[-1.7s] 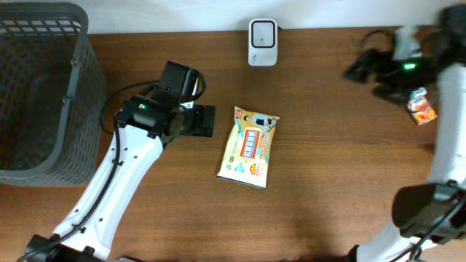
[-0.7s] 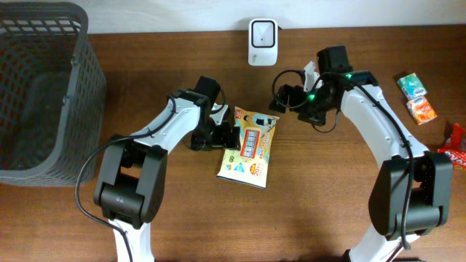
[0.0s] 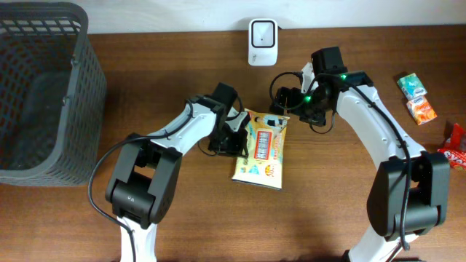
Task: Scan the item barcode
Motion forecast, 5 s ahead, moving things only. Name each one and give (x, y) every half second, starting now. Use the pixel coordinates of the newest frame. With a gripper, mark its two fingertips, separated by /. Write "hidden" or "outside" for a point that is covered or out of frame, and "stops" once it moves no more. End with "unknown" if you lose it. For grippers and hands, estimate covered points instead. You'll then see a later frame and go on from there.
yellow printed packet: (261, 149) (265, 150) (268, 151) (269, 151) (275, 154) (278, 153) (278, 150) (279, 148) (280, 148) (279, 148) (273, 152)
robot's left gripper: (241, 156)/(246, 156) (248, 152)/(253, 152) (225, 151)/(244, 149) (239, 156)/(267, 156) (254, 159)/(275, 159) (261, 162)/(279, 162) (260, 161)/(284, 161) (262, 159)/(285, 159) (251, 149)/(270, 147) (250, 146)/(271, 143) (257, 145)/(278, 138)
robot's right gripper: (271, 110)/(299, 118) (271, 112)/(299, 121) (254, 131)/(285, 135) (274, 125)/(306, 134) (283, 138)/(305, 147) (275, 141)/(295, 150) (272, 134)/(287, 145) (277, 130)/(291, 143) (315, 147)/(327, 153) (296, 157)/(297, 157) (284, 152)/(284, 152)

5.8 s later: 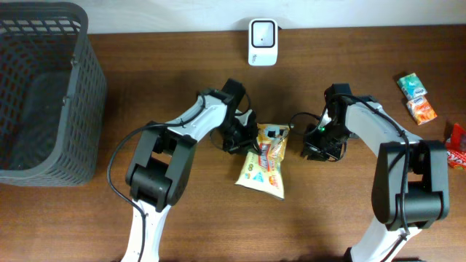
yellow printed packet: (265, 160) (221, 122) (192, 91) (241, 117) (252, 141) (245, 153) (245, 153) (251, 152) (254, 151) (257, 152) (263, 155)
robot's left gripper: (257, 155)/(259, 154) (191, 95)/(193, 95) (186, 99)/(187, 100) (236, 125)/(242, 128) (246, 138)/(269, 149) (207, 103)/(241, 110) (200, 123)/(200, 123) (206, 130)/(206, 130) (239, 142)/(239, 142) (238, 163)/(238, 163) (210, 157)/(210, 157)
robot's right gripper: (303, 155)/(308, 158) (301, 154)/(316, 162) (327, 148)/(345, 154) (345, 138)/(369, 146) (347, 142)/(382, 155) (341, 132)/(366, 141) (276, 121)/(276, 121) (262, 140)/(262, 140) (297, 137)/(298, 137) (275, 133)/(275, 133) (294, 154)/(294, 154)

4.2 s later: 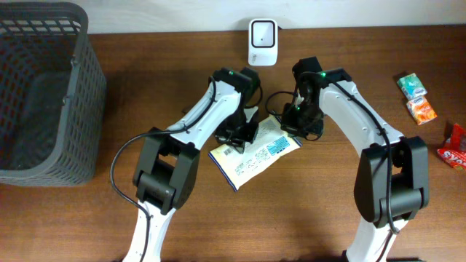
yellow printed packet: (254, 151) (259, 153) (264, 156) stops
robot's left gripper: (242, 153)/(242, 153) (234, 165)/(234, 165) (202, 140)/(202, 140) (194, 146)/(227, 149) (178, 125)/(214, 126) (130, 110)/(170, 102) (131, 110)/(170, 103) (135, 114)/(173, 106) (172, 145)/(206, 142) (204, 155)/(234, 155) (206, 164)/(234, 160)
robot's right gripper: (289, 135)/(289, 135) (276, 143)/(276, 143) (308, 146)/(308, 146) (286, 130)/(318, 138) (292, 128)/(324, 135) (302, 124)/(334, 133) (302, 124)/(334, 133) (301, 128)/(334, 136) (301, 132)/(333, 140) (288, 131)/(319, 140) (275, 135)/(303, 139)

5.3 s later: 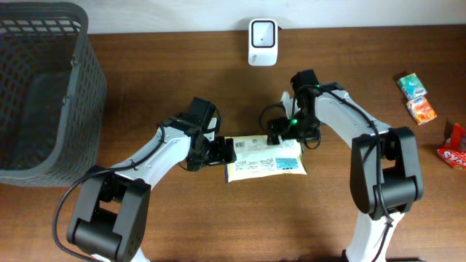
yellow printed packet: (265, 156) (253, 164) (277, 142) (294, 125) (276, 133) (262, 137) (322, 133) (301, 138) (299, 148) stops
robot's right gripper: (269, 144)/(297, 142) (274, 154)/(286, 152) (277, 148)/(278, 148) (338, 101)/(339, 101) (285, 112)/(285, 112) (308, 114)/(308, 114) (338, 107)/(338, 107) (272, 119)/(278, 119) (267, 112)/(302, 115) (291, 129)/(323, 138) (291, 131)/(311, 156)

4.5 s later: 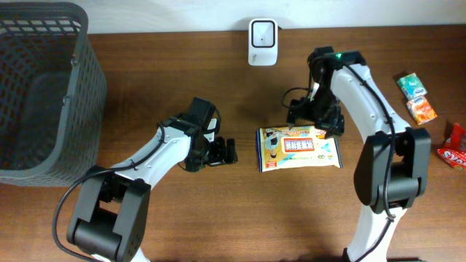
yellow printed packet: (299, 148) (297, 146) (296, 145) (293, 141) (290, 137) (288, 134) (288, 132) (288, 130) (281, 117) (282, 107) (274, 106)
robot's right gripper: (291, 129)/(323, 138) (291, 131)/(311, 156) (287, 131)/(299, 155) (289, 138)/(292, 143) (285, 136)/(286, 136) (283, 144)/(306, 142) (282, 138)/(306, 138) (292, 139)/(292, 139) (279, 109)/(279, 109) (283, 103)/(283, 103) (271, 109)/(271, 109)

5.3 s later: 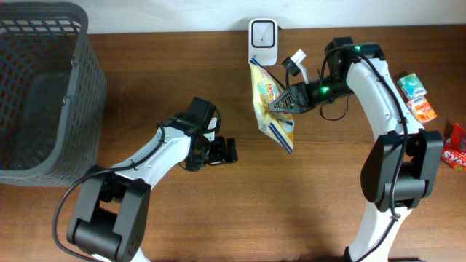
yellow printed packet: (272, 106) (271, 105) (272, 97) (266, 82) (260, 68) (255, 57) (282, 57) (358, 70) (412, 111) (419, 132) (419, 132)
robot's right gripper: (270, 108)/(270, 108) (270, 107)/(270, 107) (271, 97)/(271, 97) (268, 71)/(268, 71) (255, 42)/(256, 42) (250, 45)/(250, 45) (260, 44)/(260, 44) (369, 40)/(369, 40) (446, 89)/outside (445, 75)/outside (382, 84)/(420, 101)

